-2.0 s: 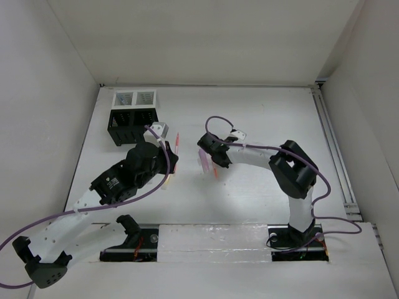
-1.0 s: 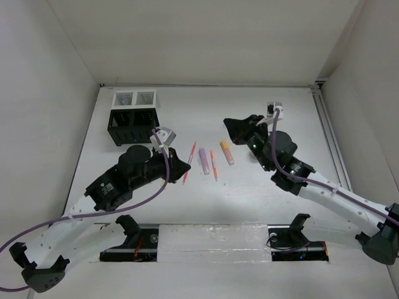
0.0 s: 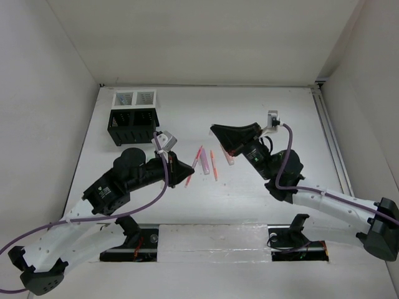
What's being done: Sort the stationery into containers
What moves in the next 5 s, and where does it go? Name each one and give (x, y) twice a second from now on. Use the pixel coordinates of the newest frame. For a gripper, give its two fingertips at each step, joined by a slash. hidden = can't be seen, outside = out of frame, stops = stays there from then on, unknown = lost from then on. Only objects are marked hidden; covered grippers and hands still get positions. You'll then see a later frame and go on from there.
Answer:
clear cap of pink pen: (211, 130) (204, 136) (201, 137) (200, 138) (199, 138) (199, 138) (197, 139) (195, 140) (192, 141) (189, 143) (187, 148)
robot's right gripper: (212, 126)/(213, 125) (202, 133)/(203, 132) (203, 132)/(203, 131) (201, 134)/(201, 133) (201, 133)/(201, 133) (201, 133)/(201, 133) (198, 136)/(198, 136) (194, 139)/(195, 138) (191, 137)/(192, 137) (188, 140)/(189, 140) (187, 146)/(188, 145)

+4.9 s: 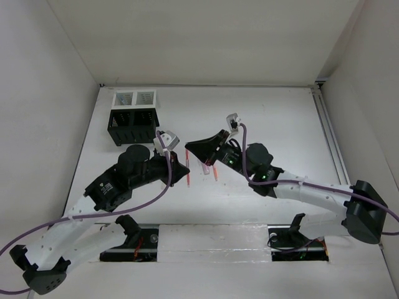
thin pink pen: (188, 167) (188, 166) (187, 168) (187, 170) (187, 170) (187, 170) (188, 167) (191, 162) (190, 153) (176, 132) hidden
clear cap of pink pen: (187, 148) (189, 148) (188, 149) (188, 151) (188, 151) (188, 151) (192, 148) (198, 143) (196, 134) (174, 112) hidden
robot's left gripper: (187, 167)/(188, 168) (187, 167)/(188, 168) (186, 169)/(187, 170) (186, 171)/(187, 171) (186, 171)/(187, 172) (186, 172)/(187, 173) (186, 171)/(187, 172) (188, 163)/(189, 164) (189, 155)/(190, 156) (176, 135)/(177, 135) (152, 104)/(153, 103)
robot's right gripper: (186, 146)/(186, 145) (188, 146)/(189, 145) (189, 148)/(189, 147) (187, 150)/(188, 150) (188, 152)/(189, 151) (187, 152)/(188, 151) (188, 155)/(190, 152) (190, 163)/(193, 157) (193, 169)/(198, 161) (209, 162)/(215, 154) (219, 159)/(225, 152)

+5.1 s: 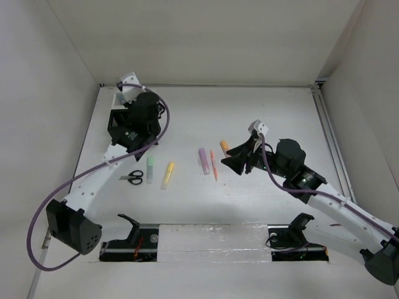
thin pink pen: hidden hidden (115, 81) (118, 87) (119, 91) (122, 97) (122, 98) hidden hidden hidden (124, 100)
clear cap of pink pen: hidden hidden (110, 68) (114, 76) (115, 82) (118, 89) (118, 90) hidden hidden hidden (119, 93)
robot's left gripper: (144, 99)/(145, 99) (126, 82)/(128, 82) (117, 82)/(119, 81) (120, 91)/(121, 91) (122, 92)/(123, 91) (125, 97)/(126, 97) (124, 99)/(126, 98) (123, 100)/(127, 97) (120, 79)/(131, 72) (125, 89)/(148, 75) (185, 142)/(209, 137)
robot's right gripper: (221, 160)/(226, 152) (223, 162)/(228, 154) (221, 165)/(226, 157) (219, 166)/(223, 159) (219, 166)/(223, 159) (219, 166)/(224, 159) (220, 167)/(224, 159) (220, 167)/(224, 159) (218, 167)/(225, 156) (223, 156)/(239, 146) (244, 145)/(264, 138)

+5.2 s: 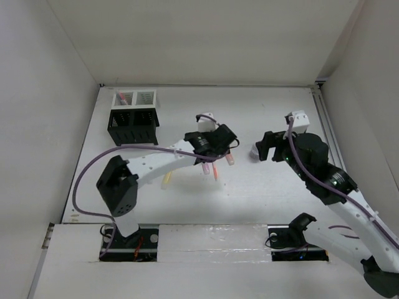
thin orange pen: (214, 165) (214, 165) (214, 165) (214, 165) (214, 165) (217, 164) (219, 159) (205, 141) (163, 136) (153, 153) (155, 153)
robot's left gripper: (196, 151)/(220, 147) (210, 155)/(228, 153) (214, 157)/(226, 155) (210, 163)/(221, 161) (213, 164)/(220, 162) (216, 164)/(218, 163) (219, 163)/(220, 162) (199, 127)/(200, 127) (152, 139)/(154, 138) (145, 147)/(146, 147) (149, 146)/(151, 146)
robot's right gripper: (257, 142)/(279, 138) (270, 140)/(293, 139) (266, 143)/(288, 140) (264, 144)/(286, 141) (264, 144)/(285, 141) (263, 145)/(285, 141) (264, 145)/(285, 141) (264, 145)/(285, 139) (208, 168)/(222, 157) (182, 162)/(195, 152) (186, 163)/(199, 154)

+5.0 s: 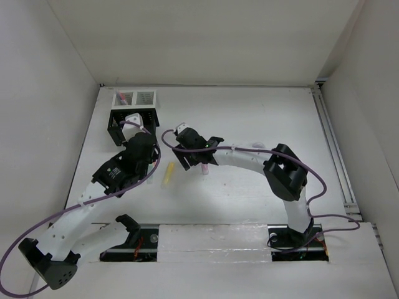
thin orange pen: (155, 153) (155, 152) (156, 150) (156, 150) (156, 150) (156, 150) (156, 150) (162, 149) (173, 152) (185, 160) (185, 161)
robot's left gripper: (149, 147)/(151, 146) (150, 146)/(151, 145) (151, 146)/(152, 146) (151, 146)/(152, 146) (151, 146)/(152, 146) (151, 146)/(152, 146) (151, 146)/(152, 146) (152, 146)/(154, 146) (174, 152)/(175, 152) (185, 158)/(186, 159) (185, 159)/(186, 160)
robot's right gripper: (186, 163)/(199, 154) (186, 161)/(199, 153) (188, 162)/(200, 154) (189, 165)/(200, 158) (190, 164)/(200, 158) (194, 163)/(200, 160) (197, 163)/(198, 162) (199, 163)/(199, 163) (206, 117)/(206, 117) (203, 124)/(203, 124) (199, 132)/(199, 132)

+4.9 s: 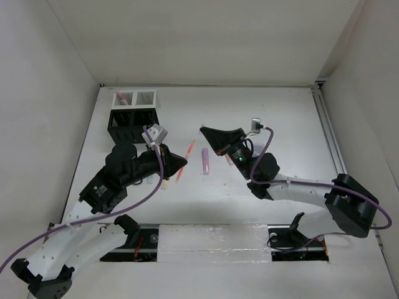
clear cap of orange pen: (201, 129) (193, 140) (194, 135) (196, 131) (195, 130) (193, 131) (191, 132) (190, 131) (191, 128) (191, 129) (189, 131)
robot's right gripper: (202, 128)/(202, 128) (194, 139)/(194, 139) (195, 133)/(195, 133) (198, 127)/(198, 127) (197, 128)/(197, 127) (194, 130)/(194, 130) (192, 131)/(192, 131) (191, 130)/(191, 130) (193, 127)/(193, 127) (193, 127)/(193, 127) (190, 130)/(190, 130)

